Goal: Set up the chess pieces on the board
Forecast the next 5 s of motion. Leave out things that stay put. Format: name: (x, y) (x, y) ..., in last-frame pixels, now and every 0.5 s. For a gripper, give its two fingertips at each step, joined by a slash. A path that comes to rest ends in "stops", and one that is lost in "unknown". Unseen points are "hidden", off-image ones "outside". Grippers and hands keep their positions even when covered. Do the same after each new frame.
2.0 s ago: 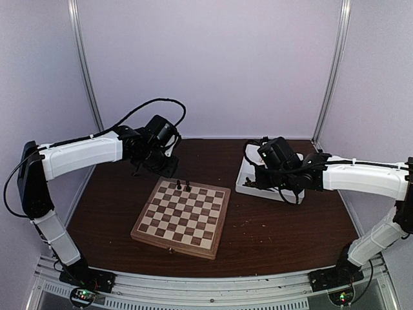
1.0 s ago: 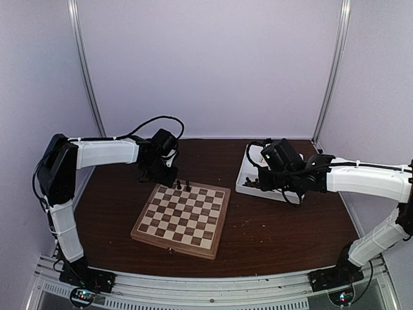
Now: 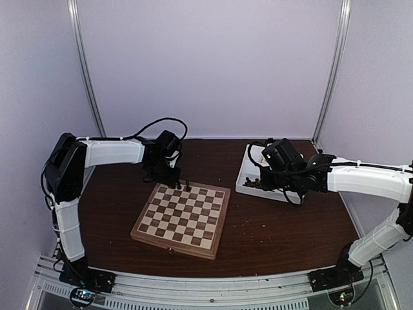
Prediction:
robot's left gripper: (170, 182)/(174, 184) (170, 181)/(176, 183) (167, 177)/(173, 179) (168, 160)/(174, 162) (179, 165)/(186, 168) stops
robot's right gripper: (262, 175)/(274, 174) (262, 176)/(274, 174) (262, 175)/(275, 173) (265, 173)/(277, 171) (262, 177)/(273, 176) (263, 186)/(274, 187) (265, 188)/(271, 189) (268, 182)/(271, 182) (266, 186)/(275, 187) (267, 189)/(272, 190) (271, 182)/(274, 183)

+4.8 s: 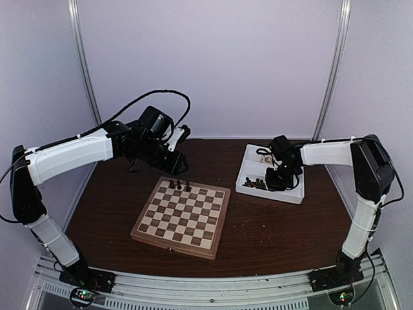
dark chess piece: (268, 185) (267, 183) (244, 188) (219, 199) (215, 207) stops
robot's left gripper: (180, 166)/(188, 169) (180, 167)/(188, 170) (180, 168)/(188, 171) (173, 169)/(181, 173) (170, 168)/(178, 171) (170, 170)/(178, 173) (171, 171)/(179, 174) (182, 182)/(190, 187) (203, 192)/(212, 198) (209, 201)/(217, 207) (210, 201)/(218, 207)
robot's right gripper: (269, 189)/(272, 189) (271, 176)/(273, 176) (246, 182)/(248, 182) (211, 196)/(213, 195) (210, 202)/(213, 201) (211, 205)/(216, 201) (211, 200)/(218, 196) (224, 183)/(233, 179) (247, 173)/(257, 170) (254, 171)/(266, 169) (257, 171)/(269, 169)

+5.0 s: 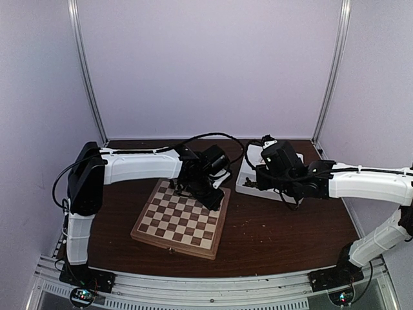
dark chess piece: (215, 207) (214, 204) (210, 194) stops
robot's left gripper: (210, 201)/(217, 207) (213, 203)/(216, 206) (211, 190)/(214, 192) (207, 185)/(210, 187) (209, 188)/(211, 190) (208, 188)/(214, 193) (205, 177)/(212, 182) (197, 167)/(204, 173) (195, 170)/(202, 175) (192, 173)/(200, 178) (191, 173)/(199, 178)
robot's right gripper: (257, 171)/(269, 169) (258, 171)/(270, 169) (259, 170)/(271, 168) (262, 171)/(274, 169) (264, 171)/(276, 169) (265, 170)/(277, 169) (266, 171)/(277, 170) (264, 174)/(272, 174) (256, 176)/(263, 176) (253, 179)/(260, 179) (256, 180)/(260, 180)

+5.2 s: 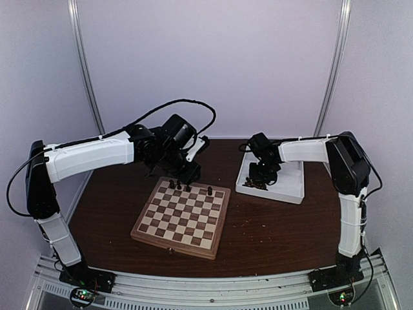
short dark chess piece: (257, 181) (241, 185) (226, 188) (216, 190) hidden (203, 225) stops
robot's left gripper: (191, 173)/(199, 178) (191, 173)/(198, 178) (186, 173)/(194, 178) (180, 172)/(188, 177) (175, 172)/(184, 177) (174, 171)/(183, 176) (175, 172)/(183, 177) (176, 173)/(184, 178) (181, 194)/(189, 200) (196, 214)/(204, 221) (200, 216)/(209, 222)
robot's right gripper: (257, 180)/(260, 180) (258, 167)/(261, 168) (231, 178)/(233, 177) (211, 189)/(213, 187) (202, 214)/(204, 212) (200, 220)/(202, 218) (199, 222)/(203, 218) (201, 210)/(208, 203) (221, 186)/(231, 179) (247, 177)/(258, 173) (253, 180)/(264, 176)

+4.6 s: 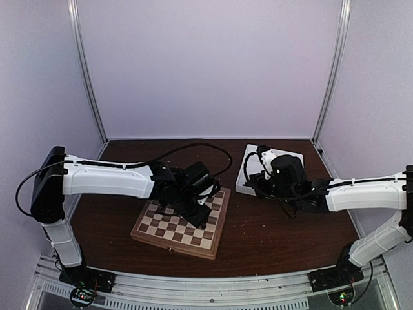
short dark chess piece: (203, 225) (203, 225) (203, 225) (200, 220) (184, 200) (169, 182) (165, 177) (164, 179) stops
robot's left gripper: (198, 214)/(206, 221) (201, 216)/(209, 222) (202, 220)/(208, 224) (201, 218)/(204, 219) (182, 192)/(185, 193) (163, 176)/(166, 177) (164, 174)/(167, 175) (163, 177)/(166, 177) (163, 179)/(166, 179) stops

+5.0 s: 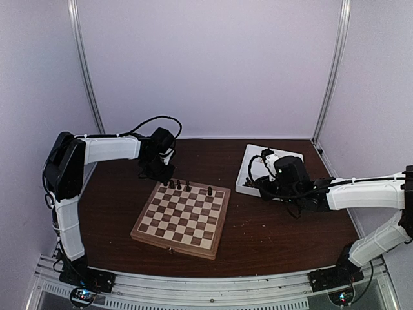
dark chess piece: hidden hidden (259, 185) (259, 185) (259, 185) (259, 185) (259, 185) (266, 176) (266, 170) (257, 173) (243, 180)
dark chess pawn: hidden hidden (263, 187) (263, 187) (263, 187) (263, 187) (263, 187) (268, 182) (270, 178) (262, 182) (249, 191)
robot's left gripper: (163, 179)/(168, 181) (160, 170)/(166, 172) (159, 159)/(165, 161) (167, 164)/(174, 167) (169, 164)/(176, 167) (170, 165)/(177, 168) (170, 166)/(177, 169) (170, 166)/(177, 169) (171, 167)/(178, 170) (175, 172)/(182, 174) (199, 176)/(205, 181)
robot's right gripper: (256, 182)/(267, 178) (256, 178)/(267, 175) (258, 171)/(267, 170) (253, 175)/(261, 174) (259, 179)/(266, 178) (260, 183)/(265, 182) (259, 183)/(263, 183) (264, 171)/(267, 171) (264, 162)/(267, 162) (257, 166)/(259, 166) (238, 174)/(239, 174)

